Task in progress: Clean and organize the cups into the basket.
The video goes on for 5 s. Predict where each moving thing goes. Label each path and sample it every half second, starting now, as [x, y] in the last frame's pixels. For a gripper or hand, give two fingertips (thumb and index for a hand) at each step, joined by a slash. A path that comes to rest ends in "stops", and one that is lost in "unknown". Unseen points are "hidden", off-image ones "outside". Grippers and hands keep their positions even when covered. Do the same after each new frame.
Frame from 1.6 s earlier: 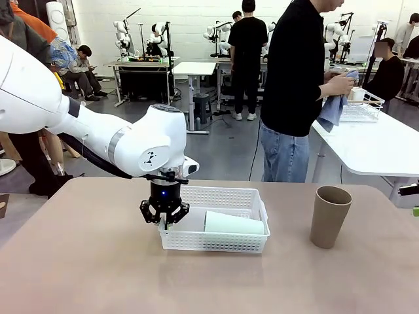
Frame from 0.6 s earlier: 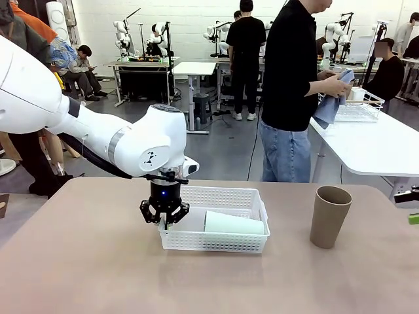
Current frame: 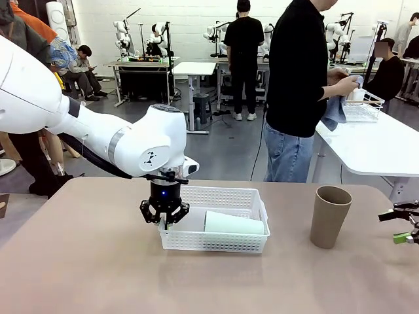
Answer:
brown cup: [330, 217] [330, 217] [330, 217] [330, 217] [330, 216] [328, 216] [326, 215] [324, 215] [323, 217] [324, 217] [337, 185]
blue cloth: [339, 103] [340, 102] [341, 101] [344, 98] [352, 87] [350, 89] [348, 90] stops
hand on the right: [354, 77]/[359, 84] [352, 74]/[359, 82] [350, 71]/[358, 80] [347, 66]/[358, 74] [343, 60]/[358, 61] [345, 60]/[358, 62] [346, 61]/[358, 62] [344, 62]/[356, 63] [346, 62]/[358, 63] [347, 65]/[359, 66] [347, 65]/[359, 70]
hand on the left: [343, 71]/[349, 76] [342, 69]/[348, 73] [342, 68]/[348, 71] [340, 66]/[347, 68] [336, 65]/[343, 65] [334, 65]/[342, 66] [333, 66]/[340, 67] [332, 67]/[340, 67] [334, 65]/[341, 63] [334, 67]/[341, 67] [336, 67]/[344, 65]
robot's right gripper: [380, 219]/[393, 239] [366, 213]/[379, 233] [350, 214]/[363, 233] [337, 216]/[350, 234] [332, 216]/[345, 233] [328, 215]/[339, 232] [321, 215]/[334, 232] [314, 215]/[327, 233] [307, 224]/[312, 231] [309, 224]/[314, 231] [329, 177]/[337, 188]

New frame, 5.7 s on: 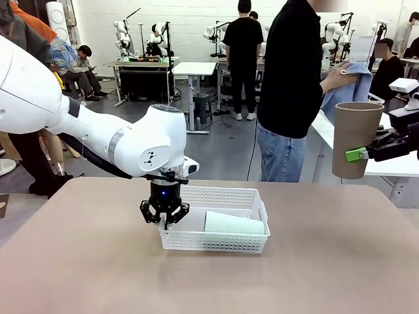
brown cup: [355, 139] [324, 149] [295, 162] [277, 189] [269, 199] [269, 198] [252, 191] [236, 184] [231, 190] [233, 199] [229, 205]
blue cloth: [346, 92] [346, 93] [345, 95] [344, 101] [342, 101] [343, 101] [342, 104] [340, 105] [342, 103] hidden hidden
hand on the right: [348, 64]/[358, 75] [347, 66]/[359, 75] [347, 67]/[359, 76] outside outside outside outside outside outside [345, 66]/[354, 72] [346, 73]/[356, 78]
robot's right gripper: [338, 147]/[345, 157] [337, 149]/[344, 158] [281, 171]/[289, 183] [273, 204]/[282, 215] [272, 203]/[280, 215] [272, 204]/[281, 216] [259, 203]/[265, 216] [240, 188]/[245, 201] [235, 195]/[239, 207] [236, 205]/[240, 217] [233, 208]/[238, 221]

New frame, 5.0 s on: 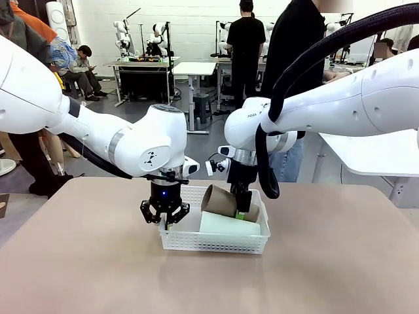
brown cup: [229, 205] [222, 209] stops
brown cup: hidden hidden hidden hidden hidden [342, 91] [355, 123] [327, 196] [323, 211] stops
blue cloth: hidden hidden hidden hidden hidden [345, 111] [352, 110] [347, 113] [344, 111] [332, 102] [324, 97]
hand on the right: [346, 73]/[356, 78] [348, 73]/[357, 78] [350, 71]/[360, 77] outside outside [359, 78]/[367, 80] [367, 108]/[372, 117] [345, 172]/[329, 182] [345, 175]/[327, 172] [345, 111]/[339, 115] [341, 72]/[345, 80]
hand on the left: outside outside outside outside outside [338, 78]/[346, 82] [351, 80]/[358, 83] [348, 84]/[355, 89] [344, 82]/[350, 86] [335, 74]/[340, 78] [327, 69]/[333, 72]
robot's right gripper: [233, 208]/[238, 221] [233, 208]/[238, 221] [244, 185]/[247, 199] [311, 154]/[315, 173] [361, 158]/[371, 181] [383, 176]/[394, 195] stops

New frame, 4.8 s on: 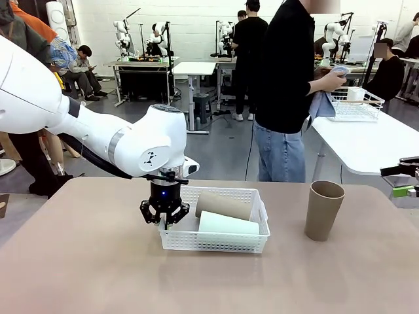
blue cloth: [325, 97] [323, 97] [327, 98] [330, 104] [334, 110] [340, 114] [386, 93] [378, 141] [375, 139] [371, 138] [369, 138]
hand on the right: [344, 72]/[346, 80] [338, 71]/[346, 78] [342, 74]/[354, 82] [356, 73]/[366, 79] [370, 71]/[378, 76] [382, 70]/[386, 77] [417, 57]/[418, 63] [376, 129]/[378, 136] [388, 136]/[393, 142] [400, 144]/[408, 148] [401, 143]/[410, 147]
hand on the left: [329, 69]/[335, 73] [325, 69]/[331, 72] [328, 71]/[335, 74] [333, 72]/[340, 75] [339, 73]/[345, 76] [342, 72]/[349, 75] [373, 54]/[375, 60] [343, 104]/[346, 111] [348, 112]/[352, 117] [353, 120]/[359, 124] outside
robot's right gripper: [381, 174]/[392, 192] [381, 174]/[392, 192] [381, 174]/[392, 192] [378, 178]/[389, 196] [359, 207]/[369, 225] [349, 214]/[359, 231] [350, 214]/[360, 231] [333, 217]/[342, 235] [329, 216]/[338, 235] [325, 216]/[335, 235] [319, 213]/[328, 232]

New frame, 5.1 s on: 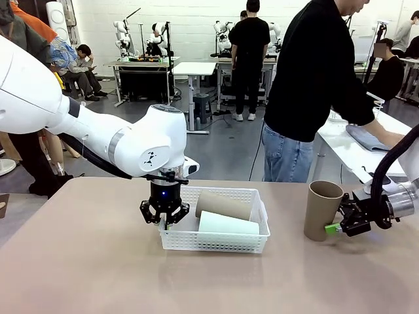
brown cup: [322, 211] [321, 210] [319, 209] [323, 201] [327, 187] [331, 173] [321, 168] [290, 178] [258, 188] [246, 193] [238, 196]
blue cloth: [369, 138] [373, 139] [375, 133] [375, 142] [379, 142] [384, 142] stops
hand on the right: [401, 142]/[410, 146] [366, 132]/[367, 138] [395, 113]/[394, 124] [397, 142]/[405, 148] [362, 151]/[369, 156] [326, 160]/[333, 164] [303, 165]/[310, 169] [299, 164]/[305, 168] [295, 164]/[301, 167] [300, 170]/[306, 173] [306, 178]/[314, 181]
hand on the left: outside [356, 118]/[361, 124] [372, 107]/[380, 112] outside outside outside outside outside outside outside outside
robot's right gripper: [317, 211]/[326, 230] [309, 213]/[316, 227] [308, 218]/[310, 223] [310, 206]/[318, 220] [318, 168]/[327, 182] [318, 172]/[326, 185] [301, 171]/[311, 186] [262, 184]/[270, 196] [258, 197]/[266, 210] [253, 200]/[260, 213] [244, 201]/[251, 213]

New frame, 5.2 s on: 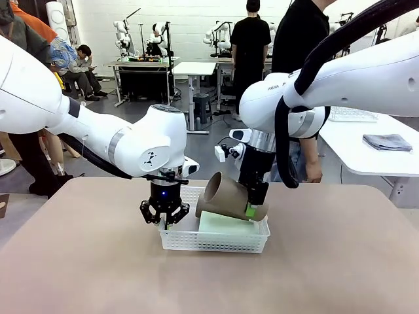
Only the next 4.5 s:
hand on the right: [309, 181]/[317, 184] [312, 173]/[321, 177] stops
robot's right gripper: [242, 202]/[248, 215] [241, 203]/[249, 216] [241, 203]/[249, 217] [244, 185]/[251, 200] [304, 137]/[312, 157] [358, 180]/[370, 203] stops

